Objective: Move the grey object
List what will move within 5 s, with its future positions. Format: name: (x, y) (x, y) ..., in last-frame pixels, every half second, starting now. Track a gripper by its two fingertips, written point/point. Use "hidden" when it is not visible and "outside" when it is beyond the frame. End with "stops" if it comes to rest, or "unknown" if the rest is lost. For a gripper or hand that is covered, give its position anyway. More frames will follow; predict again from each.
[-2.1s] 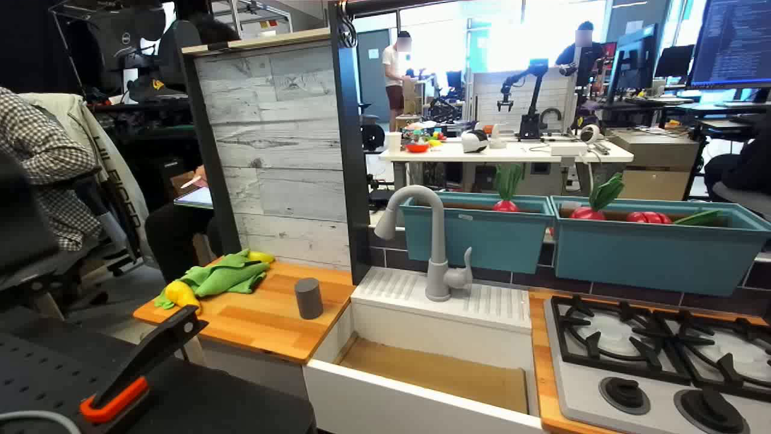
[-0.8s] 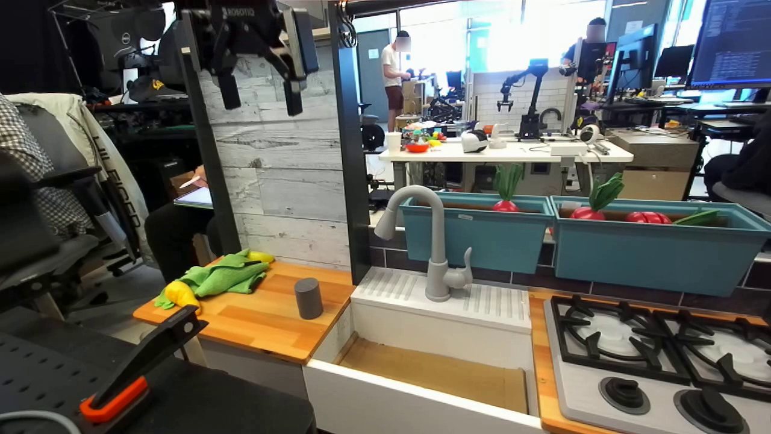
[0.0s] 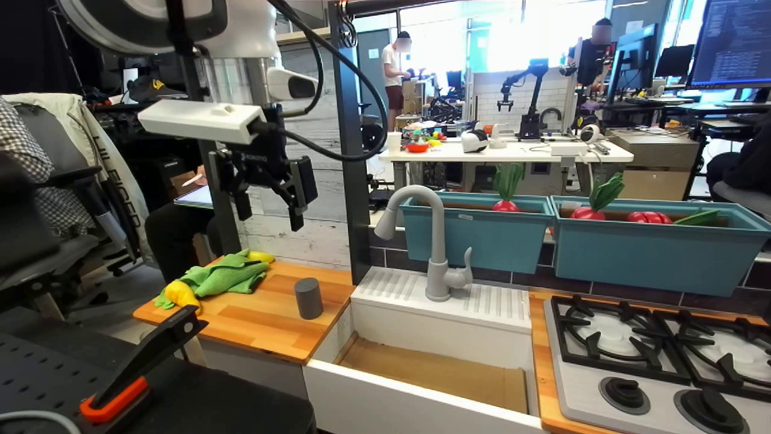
grey cylinder: (308, 298) (308, 298) (308, 298) (308, 298) (308, 298) (291, 306) stops
gripper: (296, 229)/(247, 220) (310, 271)/(264, 260) (325, 291)/(281, 280) (326, 289)/(285, 279) (324, 292)/(295, 285) (316, 291)/(307, 289) (313, 287)/(303, 285) (324, 278)/(293, 272) (303, 281)/(261, 272) (292, 299)/(249, 288) (299, 306)/(254, 295)

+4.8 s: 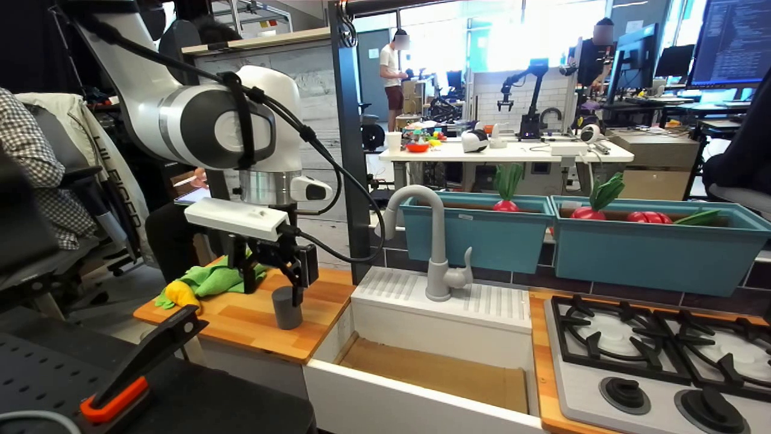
grey cylinder: (287, 307) (287, 307) (287, 307) (289, 305) (289, 305) (289, 305) (291, 305) (294, 305) (296, 304) (296, 299) (287, 280)
gripper: (295, 305)/(251, 293) (300, 308)/(255, 298) (289, 313)/(260, 307) (278, 312)/(273, 310) (293, 310)/(265, 304) (314, 296)/(270, 288) (314, 298)/(271, 291) (312, 304)/(268, 297) (303, 308)/(281, 304) (303, 303)/(285, 300) (294, 280)/(276, 278)

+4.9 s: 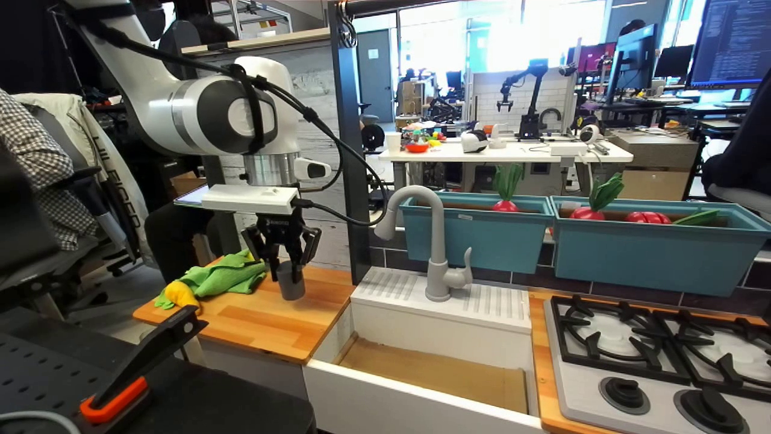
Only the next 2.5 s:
grey cylinder: (290, 281) (267, 274) (247, 280) (244, 289) stops
gripper: (297, 282)/(279, 280) (273, 275)/(255, 274) (255, 281)/(236, 280) (250, 294)/(231, 293) (261, 294)/(218, 294) (265, 284)/(219, 283)

